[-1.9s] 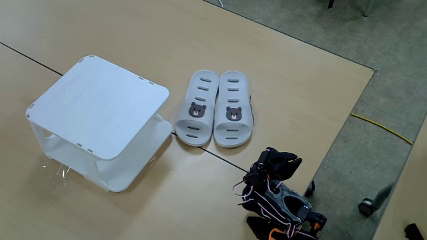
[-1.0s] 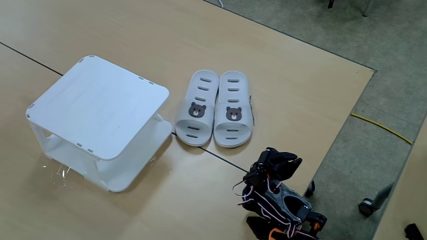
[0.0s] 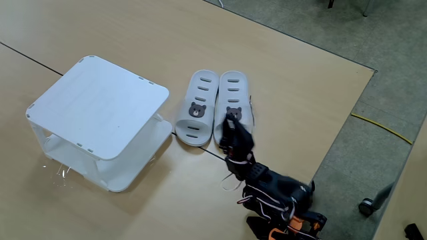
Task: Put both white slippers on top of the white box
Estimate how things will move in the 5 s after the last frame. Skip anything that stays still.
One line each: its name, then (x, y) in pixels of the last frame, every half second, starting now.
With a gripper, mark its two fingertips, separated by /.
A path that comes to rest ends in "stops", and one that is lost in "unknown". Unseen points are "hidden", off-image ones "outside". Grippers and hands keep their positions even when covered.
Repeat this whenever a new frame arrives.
white slipper with bear face: (197, 109) (197, 109) (197, 109) (197, 109) (194, 101) (192, 92) (191, 77) (179, 51) (116, 81) (94, 99) (80, 113)
black robot gripper: (228, 113)/(225, 117) (195, 133)/(195, 137) (190, 122)/(187, 133) (194, 108)/(192, 123) (196, 97)/(193, 114) (195, 87)/(194, 102) (194, 72)/(195, 86) (185, 50)/(187, 65) (128, 81)/(137, 97) (107, 97)/(117, 112) (93, 110)/(102, 125)

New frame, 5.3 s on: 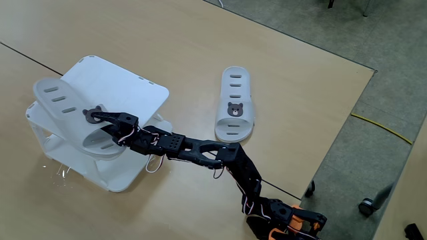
white slipper with bear face: (79, 118) (81, 120) (89, 123) (89, 124) (85, 122) stops
black robot gripper: (91, 115)/(100, 129) (93, 109)/(102, 128) (107, 115)/(112, 129) (103, 116)/(110, 131) (93, 114)/(103, 132) (101, 118)/(107, 132) (130, 118)/(131, 128) (186, 122)/(187, 129) (222, 130)/(222, 136) (227, 123)/(226, 130) (231, 119)/(228, 131)

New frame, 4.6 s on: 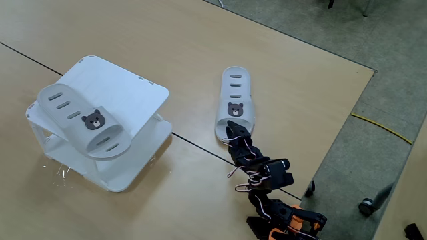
white slipper with bear face: (235, 105) (235, 105) (235, 105) (235, 105) (236, 103) (233, 82) (190, 80) (147, 78) (117, 80) (112, 87) (114, 90)
black robot gripper: (228, 121)/(226, 128) (232, 118)/(229, 131) (235, 107)/(232, 123) (235, 99)/(232, 115) (234, 95)/(232, 111) (235, 71)/(232, 87) (194, 69)/(197, 87) (154, 67)/(162, 88) (126, 69)/(137, 90) (120, 72)/(131, 94) (122, 78)/(131, 101)

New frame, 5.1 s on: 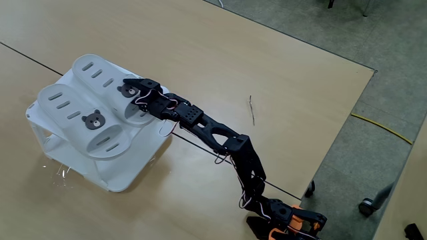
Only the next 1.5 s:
black robot gripper: (123, 80)/(131, 102) (145, 85)/(147, 102) (191, 104)/(189, 112) (237, 122)/(232, 123)

